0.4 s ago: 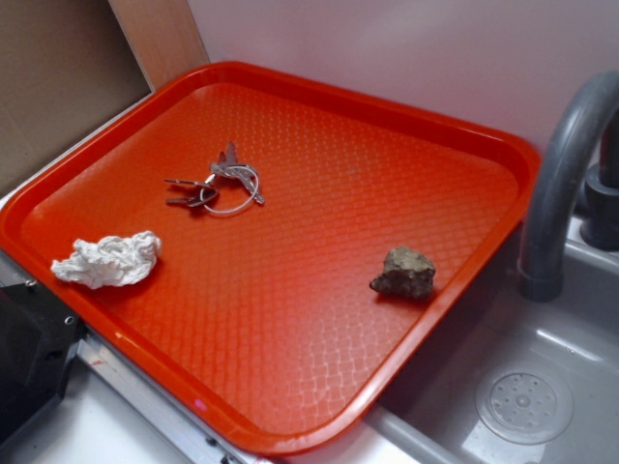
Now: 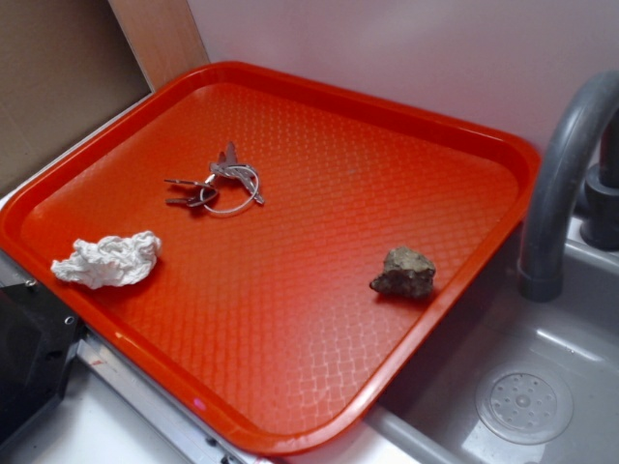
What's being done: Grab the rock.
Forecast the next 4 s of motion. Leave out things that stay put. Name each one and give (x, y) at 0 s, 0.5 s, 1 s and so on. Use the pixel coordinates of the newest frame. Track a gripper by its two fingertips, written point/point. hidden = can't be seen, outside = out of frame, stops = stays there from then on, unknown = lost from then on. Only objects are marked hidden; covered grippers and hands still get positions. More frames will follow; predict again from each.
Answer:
brown rock: (404, 274) (404, 274) (404, 274) (404, 274) (404, 274) (404, 274) (405, 274) (343, 207) hidden
robot's right gripper: outside outside/(36, 38) (245, 66)/(207, 131) (361, 166)/(295, 224) (418, 240)/(353, 291) (440, 282)/(372, 332) (441, 297)/(390, 336) (401, 260)/(368, 301) (265, 106)/(265, 147)

